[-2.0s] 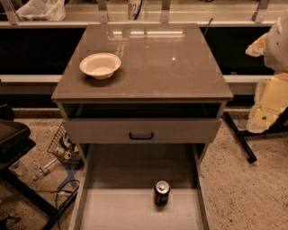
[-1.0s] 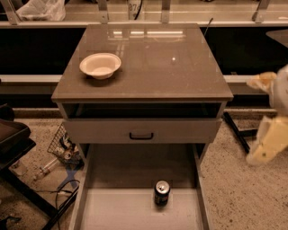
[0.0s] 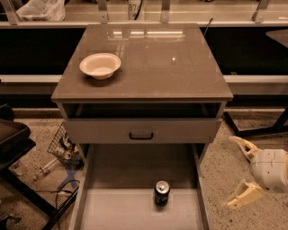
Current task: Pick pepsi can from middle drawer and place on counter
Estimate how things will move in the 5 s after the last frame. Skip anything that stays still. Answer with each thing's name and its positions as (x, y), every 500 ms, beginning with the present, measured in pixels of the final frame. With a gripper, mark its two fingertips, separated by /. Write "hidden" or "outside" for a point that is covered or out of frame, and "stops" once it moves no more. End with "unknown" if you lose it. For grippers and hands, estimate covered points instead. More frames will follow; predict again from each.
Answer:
robot gripper: (230, 138)/(226, 206) (225, 142)/(221, 208) (208, 151)/(203, 212) (191, 161)/(185, 217) (186, 164)/(180, 218) (181, 166)/(174, 219) (172, 166)/(165, 214) (166, 171)/(160, 208) (159, 177)/(155, 202) (159, 178)/(155, 200) (157, 179)/(152, 200)

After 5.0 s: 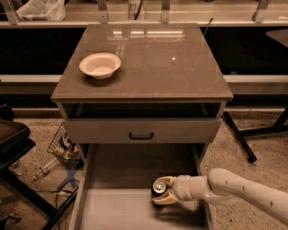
blue pepsi can: (159, 193) (168, 177) (177, 162) (186, 144) (189, 131) (191, 121) (195, 106) (198, 74) (192, 62) (181, 61) (176, 60)
robot gripper: (157, 179)/(152, 200) (167, 163)/(162, 184) (176, 146)/(171, 168) (185, 127)/(179, 148) (188, 114)/(181, 135) (191, 104)/(182, 124) (196, 90)/(186, 108) (199, 57)/(188, 75) (192, 46)/(182, 63) (180, 46)/(171, 62) (175, 45)/(166, 62)

